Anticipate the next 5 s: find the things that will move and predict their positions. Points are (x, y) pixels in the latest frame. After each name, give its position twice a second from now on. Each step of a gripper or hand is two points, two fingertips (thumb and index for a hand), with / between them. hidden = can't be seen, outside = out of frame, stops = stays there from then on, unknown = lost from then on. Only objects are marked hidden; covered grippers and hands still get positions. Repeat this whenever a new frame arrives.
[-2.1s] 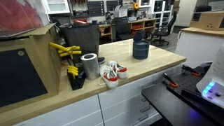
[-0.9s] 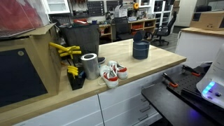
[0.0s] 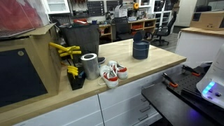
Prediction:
gripper: (170, 10)/(161, 8) (168, 19)/(157, 18) (163, 26)/(151, 26) (163, 30)/(150, 30) (163, 30)/(151, 31) (156, 36)/(144, 36) (150, 39)/(139, 39) (147, 40)/(137, 40) (145, 43)/(135, 43) (145, 41)/(135, 42) (147, 40)/(136, 42)

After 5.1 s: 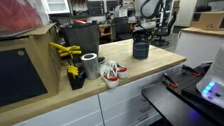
gripper: (147, 40)/(137, 42) (146, 42)/(136, 44) (146, 43)/(136, 45) (146, 45)/(137, 46) (145, 45)/(137, 46) (142, 46)/(138, 46) (145, 49)/(143, 49) (147, 46)/(140, 48) (145, 48)/(143, 49) (144, 49)/(144, 49) (142, 48)/(142, 48)

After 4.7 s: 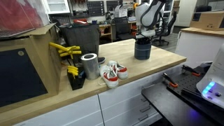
dark blue bin top with flip lid: (142, 41) (142, 41) (142, 41) (142, 41) (143, 41) (143, 41) (143, 41) (143, 37) (142, 32) (138, 30) (133, 32)
gripper: (143, 49)/(143, 49) (140, 46)/(140, 46) (138, 40)/(138, 40) (140, 40)/(134, 40) (142, 42)/(133, 44) (140, 44)/(135, 45) (137, 45)/(136, 45) (136, 42)/(135, 42) (136, 36)/(135, 37) (132, 33)/(131, 33) (127, 38)/(126, 38)

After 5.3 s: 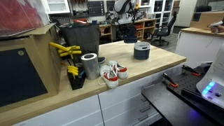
dark blue bin top with flip lid: (131, 35) (128, 36) (126, 40) (124, 45) stops
human hand: (215, 24)/(211, 29) (216, 25)/(212, 30) (218, 25)/(213, 30) (221, 23)/(217, 28) outside outside outside outside outside outside outside
gripper: (125, 39)/(123, 39) (123, 39)/(122, 39) (120, 40)/(119, 40) (121, 40)/(116, 40) (122, 33)/(113, 34) (128, 27)/(119, 29) (137, 26)/(128, 28) (145, 27)/(138, 29) (146, 28)/(140, 31) (146, 32)/(141, 35) (145, 36)/(143, 40)

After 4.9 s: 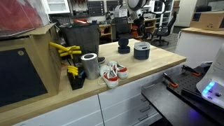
gripper: (145, 36)/(143, 40) (142, 39)/(142, 42) (142, 43)/(143, 46) (143, 45)/(144, 48) (143, 46)/(144, 49) (140, 47)/(141, 49) (139, 47)/(139, 50) (140, 47)/(140, 49) (140, 47)/(142, 49) (141, 45)/(142, 46) (142, 45)/(144, 46)

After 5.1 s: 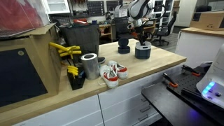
small dark blue bin with grey liner: (143, 50) (143, 50) (143, 50) (142, 50) (141, 50) (141, 50) (141, 50) (141, 50) (141, 50) (140, 50) (139, 49)
gripper: (142, 45)/(144, 46) (142, 48)/(144, 49) (142, 49)/(144, 50) (140, 49)/(143, 50) (140, 49)/(143, 51) (141, 50)/(142, 51) (141, 51)/(141, 51) (139, 45)/(139, 45) (139, 42)/(140, 43) (141, 50)/(141, 50) (138, 49)/(139, 52)

